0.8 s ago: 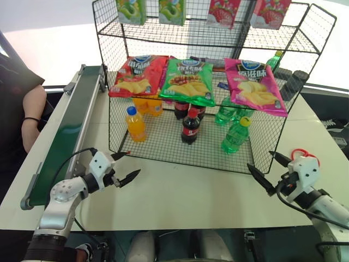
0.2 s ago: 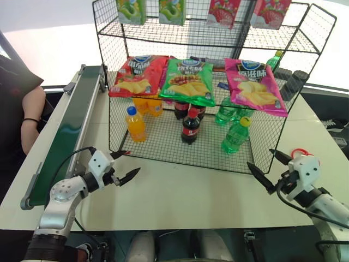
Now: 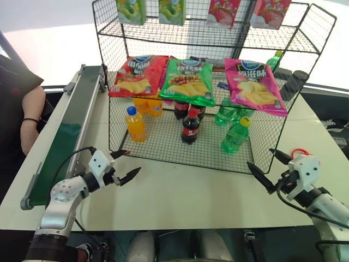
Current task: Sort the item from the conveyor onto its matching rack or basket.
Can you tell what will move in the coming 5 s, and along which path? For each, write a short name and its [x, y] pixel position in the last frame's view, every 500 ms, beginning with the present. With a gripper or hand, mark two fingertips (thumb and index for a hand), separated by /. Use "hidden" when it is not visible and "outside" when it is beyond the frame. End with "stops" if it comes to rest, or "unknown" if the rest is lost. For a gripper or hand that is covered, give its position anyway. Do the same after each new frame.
green soda bottle with yellow cap: [236, 136] [236, 136] [236, 136] [236, 136] [201, 147] [57, 57] [56, 47] [80, 60] [75, 70] [68, 84] [60, 101]
left gripper: [127, 150]/[141, 167] [129, 147]/[144, 163] [127, 145]/[143, 161] [129, 145]/[145, 162] [131, 147]/[146, 163] [133, 148]/[148, 164] [102, 140]/[121, 149] [65, 135]/[89, 135] [46, 137]/[72, 131] stops
right gripper: [246, 161]/[269, 148] [246, 160]/[269, 147] [245, 160]/[267, 147] [241, 161]/[262, 148] [237, 161]/[258, 148] [230, 161]/[252, 148] [217, 157]/[237, 143] [200, 156]/[217, 140] [182, 163]/[197, 145] [175, 170]/[189, 151] [174, 172]/[187, 153]
human hand: [34, 152]/[28, 160] [24, 141]/[19, 148] [119, 130]/[140, 136] [240, 139]/[260, 131] [197, 142]/[211, 132] outside outside [52, 54]/[62, 49] [29, 102]/[34, 99] [28, 151]/[22, 159] [28, 151]/[21, 159]

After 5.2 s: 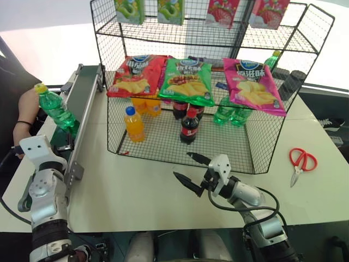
green soda bottle with yellow cap: [56, 108] [44, 129] [55, 131] [112, 126] [173, 150] [184, 152] [199, 146] [221, 136] [234, 133] stops
left gripper: [44, 137]/[70, 133] [45, 137]/[66, 133] [58, 135]/[74, 132] [115, 130]/[129, 134] [176, 149]/[180, 167] [185, 147]/[188, 170] [184, 146]/[191, 170] [177, 146]/[186, 169] [170, 145]/[182, 167] [160, 146]/[172, 165] [147, 146]/[159, 164]
right gripper: [173, 171]/[187, 153] [173, 173]/[186, 154] [173, 171]/[186, 152] [176, 166]/[189, 146] [171, 164]/[182, 139] [173, 161]/[187, 141] [187, 150]/[201, 137] [210, 136]/[227, 131] [221, 130]/[246, 128] [220, 145]/[244, 136] [225, 157]/[248, 145]
human hand: [27, 151]/[21, 159] [26, 152]/[20, 160] [27, 152]/[19, 161] [29, 146]/[18, 161] [31, 145]/[19, 160] stops

